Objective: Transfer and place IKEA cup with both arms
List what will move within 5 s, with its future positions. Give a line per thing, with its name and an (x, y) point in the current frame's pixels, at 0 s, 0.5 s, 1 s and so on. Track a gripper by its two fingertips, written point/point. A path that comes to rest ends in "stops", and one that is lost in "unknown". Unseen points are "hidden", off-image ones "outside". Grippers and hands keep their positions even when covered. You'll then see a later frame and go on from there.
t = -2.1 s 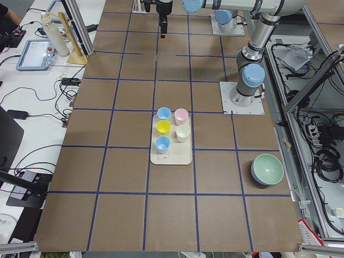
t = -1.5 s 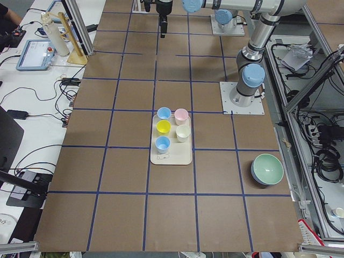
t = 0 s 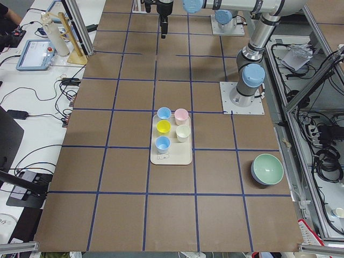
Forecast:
black robot gripper: (163, 39)/(164, 34) (164, 38)/(165, 34) (164, 41)/(165, 37) (164, 45)/(165, 41) (164, 50)/(165, 46) (164, 29)/(165, 27) (163, 4)/(164, 3) outside outside outside outside

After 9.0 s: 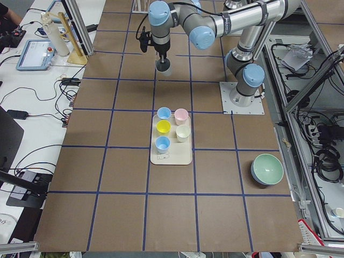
grey plastic cup: (163, 67) (170, 100) (174, 123) (176, 140) (178, 148) (180, 150) stops
black robot gripper: (163, 64)/(163, 62) (169, 96)/(169, 94) (172, 120)/(172, 118) (175, 137)/(174, 136) (176, 146)/(174, 144) (176, 149)/(173, 147) (176, 134)/(173, 132) (176, 112)/(174, 110) (176, 88)/(175, 86) (177, 59)/(176, 56) (173, 48)/(173, 44)

